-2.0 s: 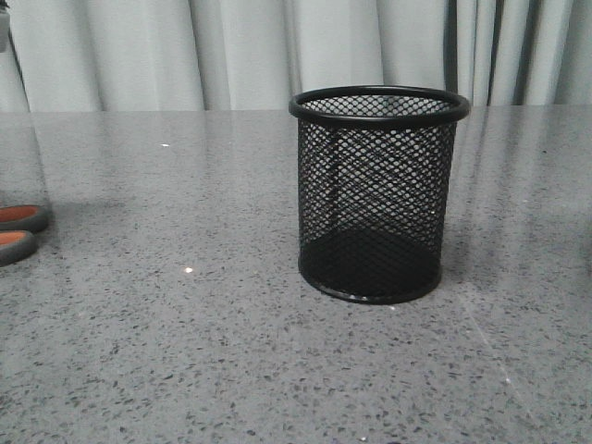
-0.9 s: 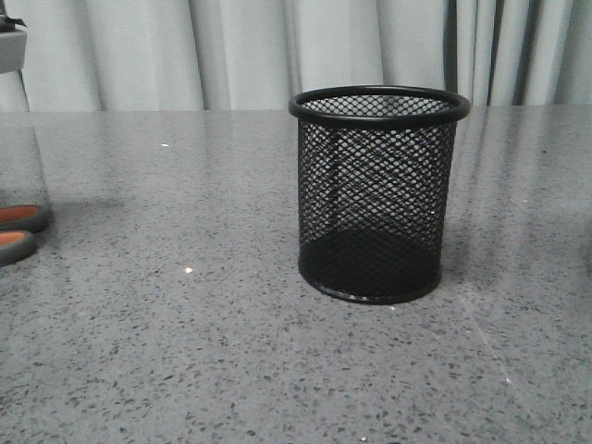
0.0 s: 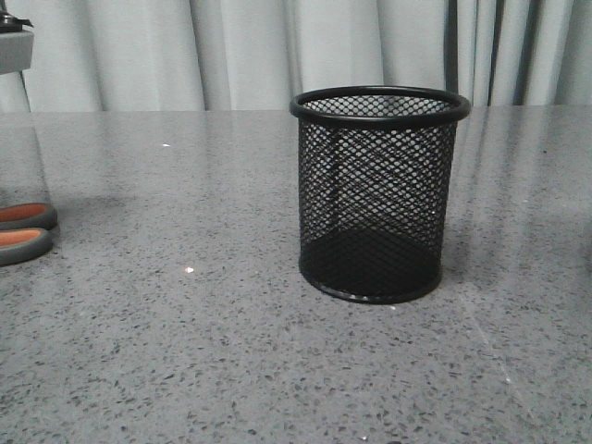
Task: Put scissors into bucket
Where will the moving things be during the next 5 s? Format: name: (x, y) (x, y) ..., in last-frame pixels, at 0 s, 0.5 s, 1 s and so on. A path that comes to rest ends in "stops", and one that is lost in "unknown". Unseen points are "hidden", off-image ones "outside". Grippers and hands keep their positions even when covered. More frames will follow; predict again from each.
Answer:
grey and orange scissors: (22, 233) (22, 233) (30, 175) (39, 34) hidden hidden hidden hidden hidden hidden hidden

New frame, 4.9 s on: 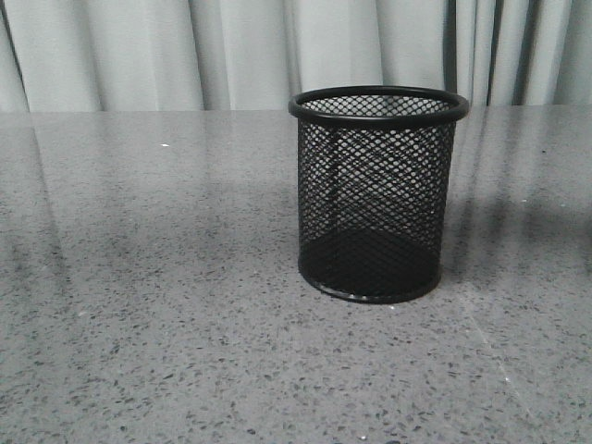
grey and orange scissors: hidden hidden hidden (467, 23) (489, 51) (482, 55) (469, 63) (471, 83) stops
black mesh bucket: (374, 192) (374, 192) (374, 192) (374, 192) (376, 193) (376, 193) (379, 194) (386, 195) stops

